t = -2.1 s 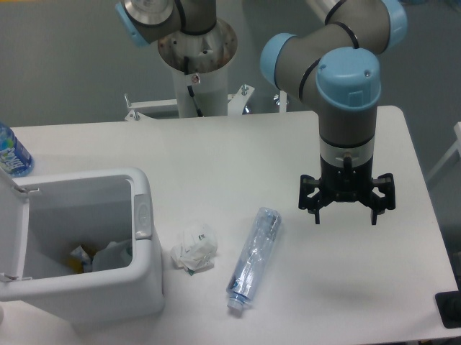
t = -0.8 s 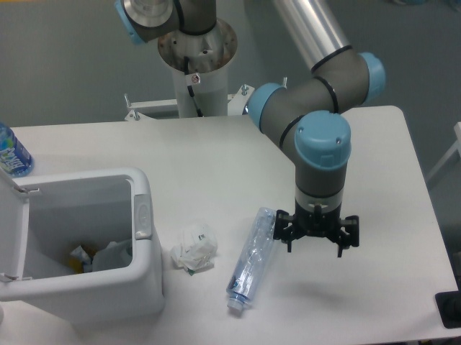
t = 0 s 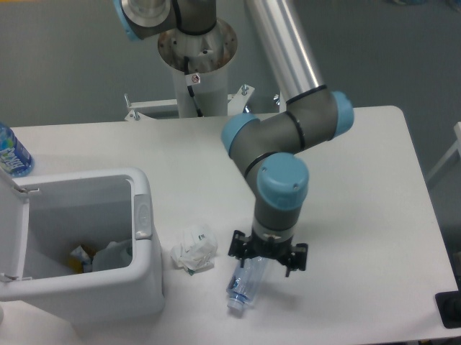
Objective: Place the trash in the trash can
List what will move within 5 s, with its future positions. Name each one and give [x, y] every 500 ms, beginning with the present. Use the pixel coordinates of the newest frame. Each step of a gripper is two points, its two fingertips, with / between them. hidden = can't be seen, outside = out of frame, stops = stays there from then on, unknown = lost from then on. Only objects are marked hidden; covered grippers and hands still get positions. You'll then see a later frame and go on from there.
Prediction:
clear plastic bottle: [254, 258] [254, 258] [254, 258] [253, 259] [256, 262] [281, 269] [311, 275] [315, 268] [310, 257] [269, 236] [152, 217]
gripper: [287, 271]/[246, 262] [265, 281]/[226, 270] [263, 286]/[225, 275] [260, 287]/[229, 278] [258, 286]/[233, 279] [295, 298]/[264, 291] [333, 302]/[291, 301] [337, 294]/[293, 293] [333, 283]/[288, 283] [303, 261]/[256, 260] [179, 243]/[128, 236]

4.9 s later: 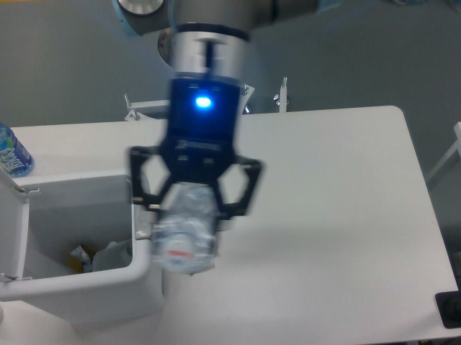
clear plastic bottle: [191, 217] [115, 225] [88, 238] [73, 245] stops
crumpled white wrapper: [195, 249] [195, 249] [195, 249] [195, 249] [195, 249] [195, 249] [195, 249] [194, 251] [204, 252] [223, 253] [242, 255]
gripper: [220, 242]/[169, 237] [78, 255]/[30, 242] [62, 265]/outside [238, 257]/[169, 251] [332, 248]/[271, 248] [266, 227]/[224, 215] [216, 232]/[181, 216] [211, 250]/[180, 229] [211, 252]/[186, 232] [200, 244]/[200, 244] [244, 243]/[244, 243]

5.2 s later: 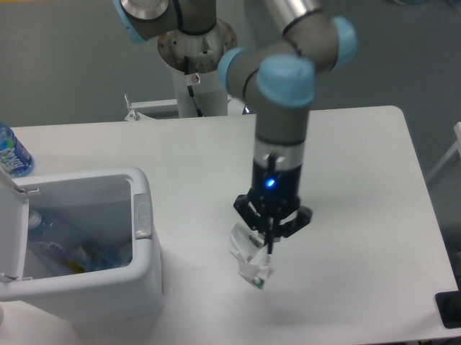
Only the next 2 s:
crumpled white wrapper: [251, 255] [184, 237] [46, 210] [83, 232] [112, 249]
gripper: [271, 246]/[271, 246] [206, 218]/[206, 218] [77, 208]/[62, 202] [129, 207]/[67, 188] [294, 202]/[228, 199]

